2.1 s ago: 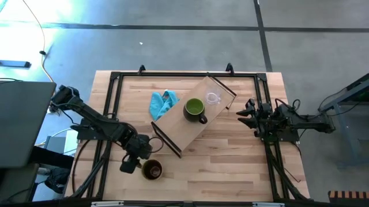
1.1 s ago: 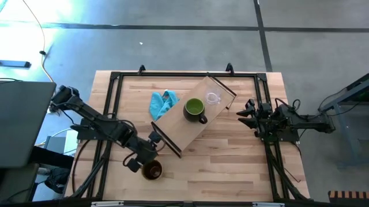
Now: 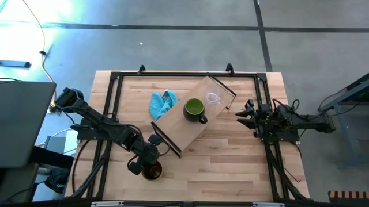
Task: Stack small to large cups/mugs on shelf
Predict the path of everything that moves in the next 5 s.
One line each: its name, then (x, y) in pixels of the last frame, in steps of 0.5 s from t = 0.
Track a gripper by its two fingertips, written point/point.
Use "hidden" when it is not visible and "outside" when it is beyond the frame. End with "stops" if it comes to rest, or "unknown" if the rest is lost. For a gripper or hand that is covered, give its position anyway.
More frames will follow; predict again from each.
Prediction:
tan mug with brown interior: (152, 170) (152, 170) (152, 170) (151, 168) (151, 165) (151, 162) (150, 160) stops
robot's left gripper: (157, 159)/(153, 164) (156, 160)/(153, 165) (154, 161)/(154, 161) (154, 158)/(154, 159) (153, 159)/(153, 159) (150, 157)/(150, 158) (146, 152)/(146, 152) (144, 151)/(146, 153) (143, 149)/(146, 154) (148, 146)/(148, 152) (156, 144)/(155, 150)

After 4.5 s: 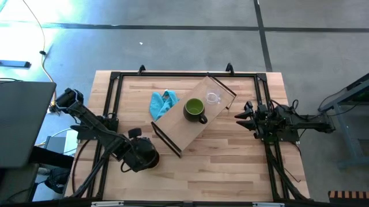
tan mug with brown interior: (149, 159) (150, 158) (150, 158) (150, 161) (151, 165) stops
robot's left gripper: (148, 146)/(148, 152) (156, 144)/(155, 150) (155, 147)/(154, 151) (153, 149)/(153, 150) (149, 155)/(150, 157) (152, 153)/(152, 158) (154, 149)/(154, 155) (154, 151)/(153, 156) (155, 155)/(153, 161) (155, 157)/(154, 160) (154, 156)/(154, 157)

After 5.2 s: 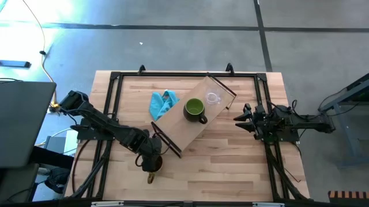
tan mug with brown interior: (153, 164) (151, 161) (149, 158) (153, 148) (159, 136) (165, 131) (172, 128) (175, 126) stops
robot's left gripper: (153, 153)/(153, 154) (151, 152)/(151, 153) (146, 148)/(146, 149) (143, 137)/(143, 137) (149, 126)/(150, 126) (155, 117)/(155, 117) (163, 121)/(163, 121) (165, 117)/(165, 117) (167, 117)/(167, 118) (167, 120)/(168, 120) (168, 120)/(169, 120)

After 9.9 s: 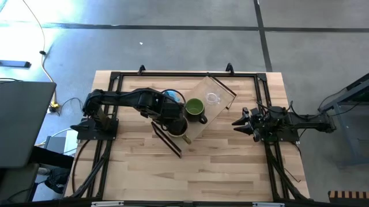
robot's left gripper: (167, 121)/(169, 122) (166, 120)/(170, 122) (165, 120)/(171, 122) (164, 119)/(172, 123) (164, 119)/(173, 122) (168, 114)/(177, 117) (162, 97)/(170, 100) (161, 87)/(167, 95) (154, 77)/(158, 89) (140, 72)/(142, 85) (138, 76)/(136, 91)
robot's right gripper: (233, 129)/(232, 125) (233, 129)/(232, 125) (233, 129)/(232, 125) (233, 129)/(232, 125) (233, 129)/(232, 125) (233, 129)/(232, 125) (234, 131)/(232, 127) (234, 130)/(232, 126) (235, 129)/(233, 125) (244, 123)/(241, 118) (247, 122)/(245, 116)

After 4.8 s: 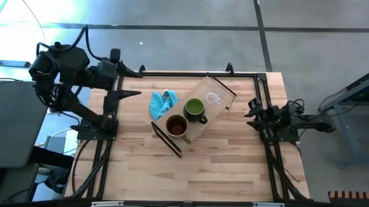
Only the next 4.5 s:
robot's left gripper: (141, 77)/(140, 91) (121, 70)/(119, 84) (119, 75)/(118, 89) (106, 82)/(105, 95) (110, 86)/(109, 98) (104, 84)/(103, 96) (104, 82)/(104, 92) (108, 85)/(107, 95) (123, 99)/(119, 109) (124, 102)/(119, 112)
robot's right gripper: (247, 122)/(244, 116) (248, 122)/(245, 116) (253, 120)/(251, 114) stops

